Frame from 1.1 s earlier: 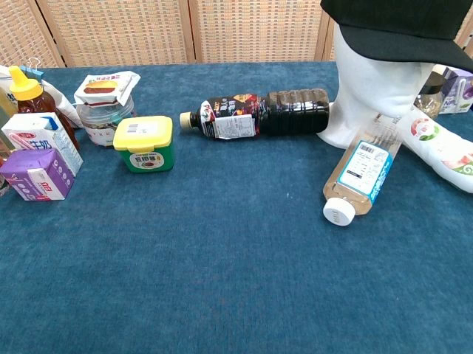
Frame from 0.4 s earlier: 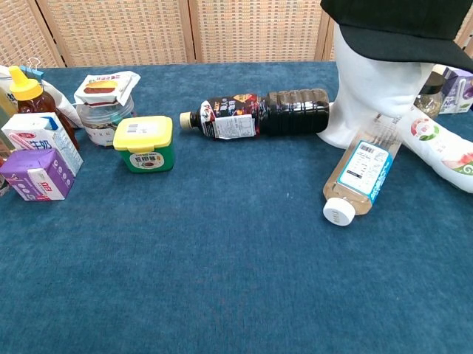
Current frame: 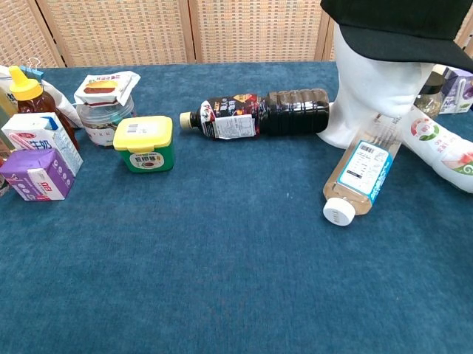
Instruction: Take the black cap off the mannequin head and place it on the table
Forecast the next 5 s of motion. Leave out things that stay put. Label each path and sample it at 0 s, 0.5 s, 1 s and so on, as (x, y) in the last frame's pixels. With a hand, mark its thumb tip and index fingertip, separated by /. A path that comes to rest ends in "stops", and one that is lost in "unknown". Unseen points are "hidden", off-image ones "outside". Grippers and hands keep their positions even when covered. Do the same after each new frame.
black baseball cap: (401, 18) (401, 18) (401, 18) (426, 6) (445, 9) hidden hidden hidden (277, 11) (271, 64) (259, 152)
five-fingered robot hand: outside (422, 89)/(460, 9) (418, 77)/(436, 26) (440, 40)/(447, 13) (446, 10)/(451, 1) outside outside outside outside (300, 65)/(255, 29) (353, 134)/(272, 63)

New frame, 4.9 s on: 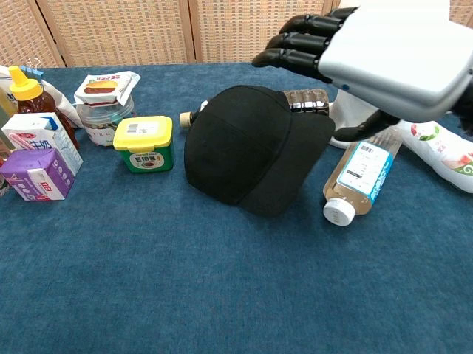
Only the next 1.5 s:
black baseball cap: (255, 150) (277, 163) stops
five-fingered robot hand: (334, 135)/(253, 63) (429, 128)/(351, 65) outside outside

